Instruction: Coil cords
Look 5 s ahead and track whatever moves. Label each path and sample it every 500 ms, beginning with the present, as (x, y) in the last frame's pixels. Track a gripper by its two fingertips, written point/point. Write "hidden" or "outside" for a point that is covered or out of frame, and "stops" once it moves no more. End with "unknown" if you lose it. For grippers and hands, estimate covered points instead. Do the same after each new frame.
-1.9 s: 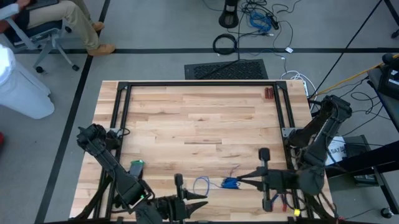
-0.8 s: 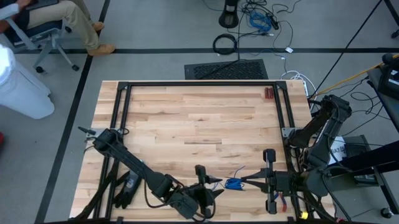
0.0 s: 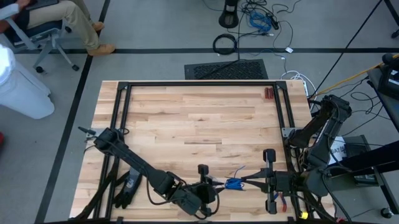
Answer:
blue cord on black winder: (233, 184) (234, 185) (233, 186) (229, 188) (224, 185) (219, 174) (215, 158) (217, 155) (220, 157) (223, 158) (229, 172)
robot's left gripper: (224, 183)/(225, 187) (224, 185)/(224, 186) (215, 179)/(215, 179) (205, 182)/(205, 182) (202, 182)/(202, 182) (204, 175)/(204, 175) (215, 167)/(215, 167) (221, 160)/(221, 160) (226, 160)/(227, 163) (222, 179)/(223, 183) (220, 196)/(220, 199)
robot's right gripper: (241, 180)/(241, 180) (241, 180)/(241, 180) (242, 182)/(242, 182) (238, 185)/(238, 185) (232, 181)/(232, 181) (225, 169)/(225, 169) (221, 154)/(221, 154) (223, 147)/(223, 147) (222, 147)/(222, 147) (228, 153)/(228, 153) (236, 168)/(236, 168)

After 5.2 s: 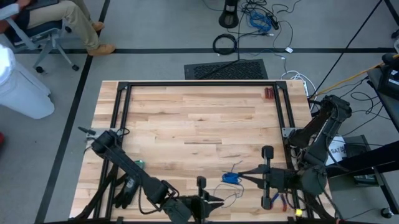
blue cord on black winder: (231, 179) (237, 184) (238, 184) (238, 184) (239, 184) (239, 184) (238, 184) (238, 184) (238, 184) (245, 189) (255, 198)
robot's left gripper: (224, 199)/(224, 202) (226, 202)/(226, 205) (229, 204)/(228, 207) (232, 201)/(232, 204) (227, 184)/(227, 187) (231, 195)/(232, 198) (233, 193)/(233, 196) (235, 196)/(235, 200) (230, 183)/(231, 186) (220, 171)/(221, 174) (212, 167)/(213, 169)
robot's right gripper: (238, 174)/(238, 174) (246, 178)/(246, 178) (246, 178)/(246, 178) (246, 178)/(246, 178) (246, 178)/(246, 178) (246, 178)/(246, 178) (246, 178)/(246, 178) (246, 178)/(246, 178) (246, 179)/(246, 179) (253, 185)/(253, 185) (262, 191)/(262, 191)

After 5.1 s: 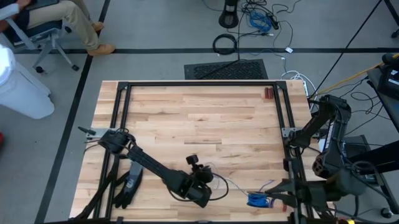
blue cord on black winder: (257, 200) (257, 197) (257, 194) (257, 192) (257, 193) (253, 190) (250, 188) stops
robot's left gripper: (210, 165)/(211, 167) (197, 169)/(198, 172) (185, 183)/(186, 185) (219, 201)/(220, 205) (237, 198)/(237, 210) (241, 205)/(240, 217) (243, 193)/(245, 204) (246, 196)/(246, 207) (246, 196)/(246, 204) (247, 202)/(247, 205) (246, 197)/(246, 197)
robot's right gripper: (265, 193)/(265, 193) (274, 193)/(274, 193) (276, 193)/(276, 193) (266, 186)/(266, 186) (265, 187)/(265, 187) (263, 185)/(263, 185) (260, 185)/(260, 185) stops

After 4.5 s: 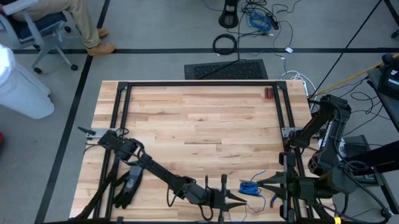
blue cord on black winder: (249, 189) (249, 189) (248, 189) (250, 192) (249, 193) (242, 191) (234, 190) (228, 187) (222, 182) (219, 175) (218, 174)
robot's left gripper: (247, 202)/(247, 205) (246, 197)/(246, 197) (244, 184)/(244, 184) (240, 181)/(240, 181) (219, 173)/(219, 173) (197, 164)/(197, 164) (194, 169)/(194, 169) (185, 170)/(185, 170) (195, 166)/(195, 166) (203, 160)/(203, 160) (201, 163)/(201, 163)
robot's right gripper: (257, 184)/(257, 184) (257, 184)/(257, 184) (257, 183)/(257, 183) (260, 186)/(260, 186) (259, 188)/(259, 188) (256, 187)/(256, 187) (246, 185)/(246, 185) (236, 186)/(236, 186) (230, 178)/(230, 178) (227, 171)/(227, 171) (227, 169)/(227, 169)

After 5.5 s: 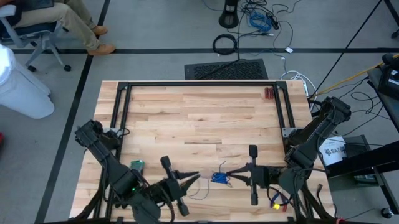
blue cord on black winder: (218, 179) (223, 185) (224, 188) (225, 191) (227, 195) (231, 201) stops
robot's left gripper: (200, 171)/(201, 174) (193, 183)/(195, 191) (206, 189)/(207, 198) (209, 181)/(211, 189) (214, 173)/(217, 180) (215, 167)/(218, 173) (211, 165)/(214, 171) (203, 170)/(206, 177) (209, 184)/(211, 192) (226, 195)/(227, 205) (228, 189)/(229, 201)
robot's right gripper: (227, 173)/(227, 173) (230, 179)/(230, 179) (229, 177)/(229, 177) (231, 183)/(231, 183) (232, 186)/(232, 186) (236, 194)/(236, 194) (241, 199)/(241, 199) (240, 195)/(240, 195) stops

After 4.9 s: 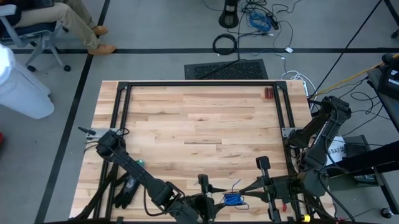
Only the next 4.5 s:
blue cord on black winder: (233, 200) (233, 199) (233, 198) (233, 198) (233, 199) (234, 198) (230, 192) (223, 184) (217, 177) (216, 171)
robot's left gripper: (227, 190)/(229, 202) (229, 191)/(230, 199) (228, 189)/(228, 190) (222, 179)/(222, 179) (226, 172)/(226, 172) (211, 172)/(211, 172) (199, 179)/(199, 179) (198, 175)/(198, 175) (201, 174)/(201, 174) (208, 167)/(208, 167)
robot's right gripper: (240, 193)/(240, 193) (240, 193)/(240, 193) (240, 193)/(240, 193) (240, 193)/(240, 193) (240, 193)/(240, 193) (241, 193)/(241, 193) (239, 188)/(239, 188) (232, 179)/(232, 179) (225, 171)/(225, 171) (224, 168)/(224, 168)

